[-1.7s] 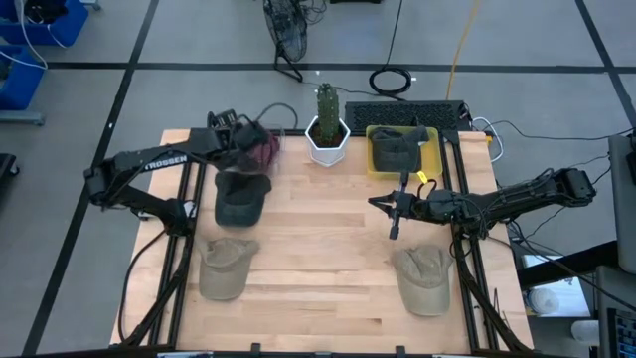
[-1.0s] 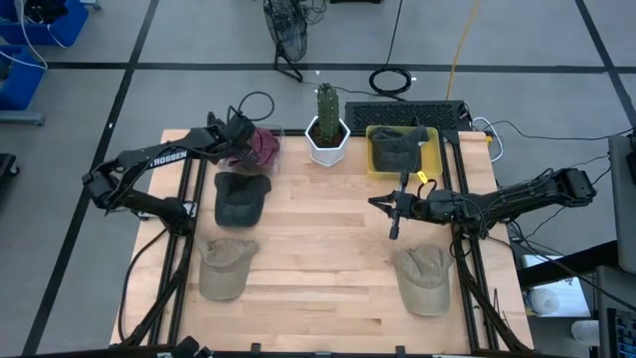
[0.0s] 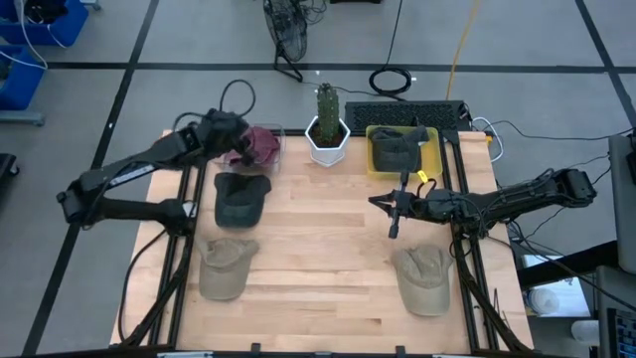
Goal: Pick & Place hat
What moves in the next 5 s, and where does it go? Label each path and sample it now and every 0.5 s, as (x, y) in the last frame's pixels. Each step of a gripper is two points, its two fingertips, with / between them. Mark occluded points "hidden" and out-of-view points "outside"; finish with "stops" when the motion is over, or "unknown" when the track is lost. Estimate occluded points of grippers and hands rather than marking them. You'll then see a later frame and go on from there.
black baseball cap: (241, 199) (241, 199) (241, 199) (241, 199) (241, 199) (241, 199) (241, 201) (240, 203) (274, 204) (307, 204) (340, 205)
robot's left gripper: (247, 127)/(253, 133) (266, 175)/(269, 183) (243, 201)/(245, 210) (233, 200)/(237, 214) (228, 191)/(233, 203) (232, 191)/(240, 202) (232, 193)/(239, 204) (237, 202)/(237, 203) (256, 198)/(256, 199) (296, 202)/(296, 203) (336, 203)/(336, 204)
robot's right gripper: (368, 198)/(368, 198) (368, 199)/(368, 198) (368, 199)/(368, 198) (368, 199)/(368, 199) (368, 199)/(368, 199) (368, 199)/(368, 199) (368, 199)/(368, 199) (368, 199)/(368, 199) (368, 199)/(368, 199) (372, 196)/(372, 196) (382, 199)/(382, 198)

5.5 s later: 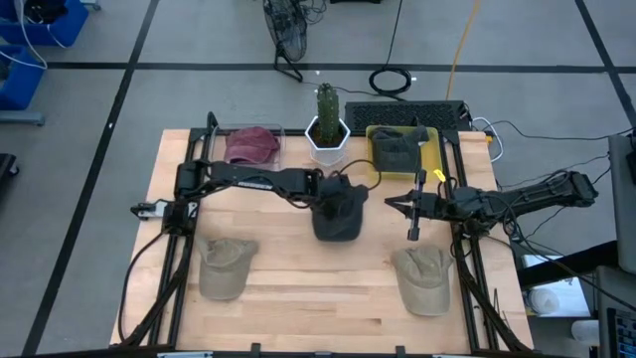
black baseball cap: (339, 212) (335, 214) (335, 214) (335, 214) (335, 214) (335, 214) (335, 213) (336, 213) (340, 210) (380, 176) (396, 158)
robot's left gripper: (338, 211)/(339, 212) (335, 200)/(339, 211) (331, 187)/(333, 197) (316, 173)/(317, 179) (308, 171)/(308, 177) (293, 157)/(293, 163) stops
robot's right gripper: (385, 200)/(385, 199) (385, 200)/(385, 200) (376, 204)/(376, 204) (356, 210)/(356, 209) (333, 197)/(336, 189) (329, 204)/(330, 196) (329, 220)/(330, 212) (329, 215)/(330, 209) (337, 213)/(337, 213) (380, 181)/(380, 181) (396, 162)/(396, 162)

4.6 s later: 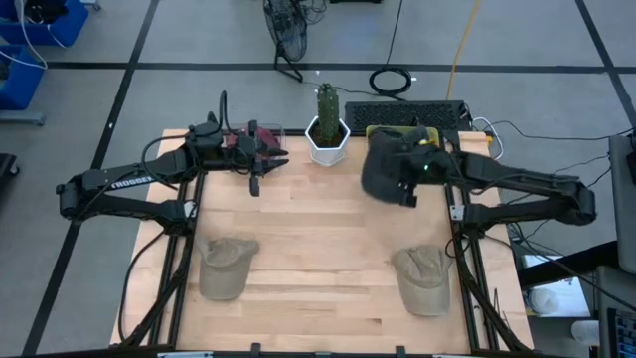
black baseball cap: (389, 168) (397, 155) (397, 148) stops
robot's right gripper: (389, 173)/(389, 173) (396, 160)/(396, 160) (396, 155)/(396, 155) (393, 148)/(393, 148) (393, 149)/(393, 149) (395, 137)/(396, 133) (396, 143)/(398, 141) (399, 152)/(400, 152) (402, 156)/(402, 156) (403, 158)/(403, 157) (396, 156)/(398, 155)

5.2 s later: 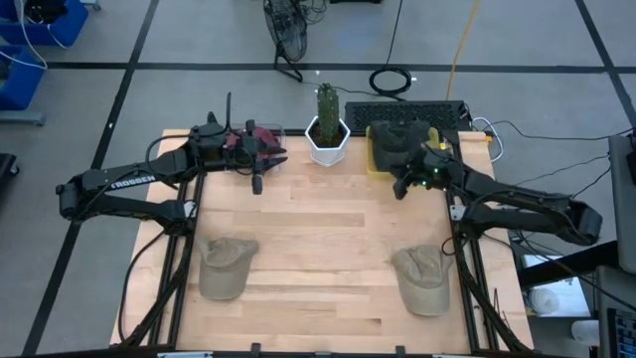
tan baseball cap: (227, 267) (227, 267) (227, 267) (227, 267) (227, 267) (227, 267) (227, 268) (227, 268) (227, 267) (239, 265) (244, 264)
robot's left gripper: (288, 151)/(289, 157) (288, 152)/(289, 159) (293, 174)/(293, 180) (296, 203)/(295, 210) (282, 224)/(283, 230) (254, 249)/(256, 253) (226, 271)/(228, 276) (217, 261)/(221, 275) (206, 258)/(210, 269) (230, 266)/(231, 271) (234, 265)/(235, 269)
robot's right gripper: (387, 167)/(389, 165) (364, 195)/(365, 192) (367, 235)/(367, 231) (361, 242)/(360, 234) (355, 242)/(355, 235) (360, 242)/(359, 235) (367, 243)/(366, 236) stops

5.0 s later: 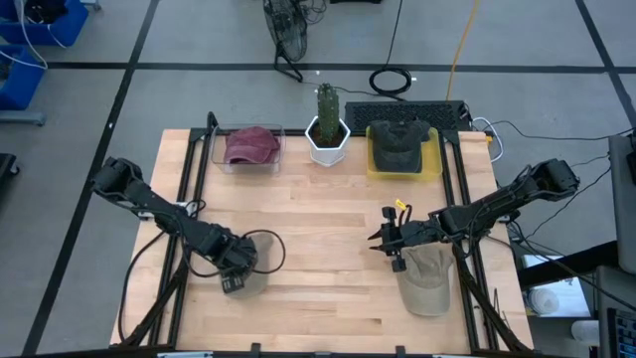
tan baseball cap: (244, 264) (252, 261) (252, 237) (250, 198) (249, 160) (241, 146) (239, 145) (244, 150) (250, 157) stops
robot's left gripper: (234, 265)/(236, 270) (242, 264)/(243, 269) (249, 251)/(249, 252) (246, 194)/(246, 195) (237, 163)/(237, 164) (233, 147)/(233, 147) (229, 144)/(229, 144) (241, 151)/(241, 151) (246, 157)/(246, 157) (250, 160)/(250, 161) (251, 149)/(250, 152)

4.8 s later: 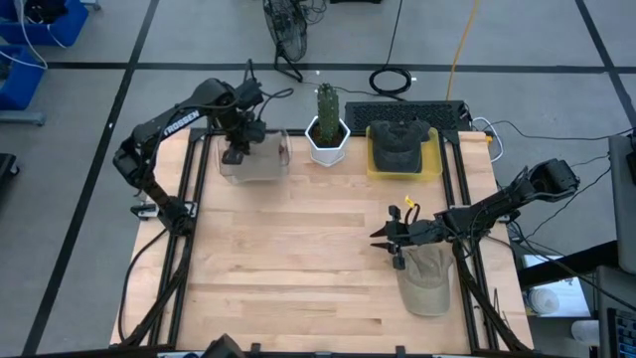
robot's left gripper: (248, 157)/(248, 157) (248, 147)/(248, 152) (251, 146)/(250, 154) (271, 168)/(272, 177) (267, 174)/(270, 189) (263, 168)/(265, 187) (258, 166)/(259, 175) (254, 164)/(254, 165) (248, 166)/(248, 167) (242, 164)/(242, 166) (242, 158)/(242, 159)

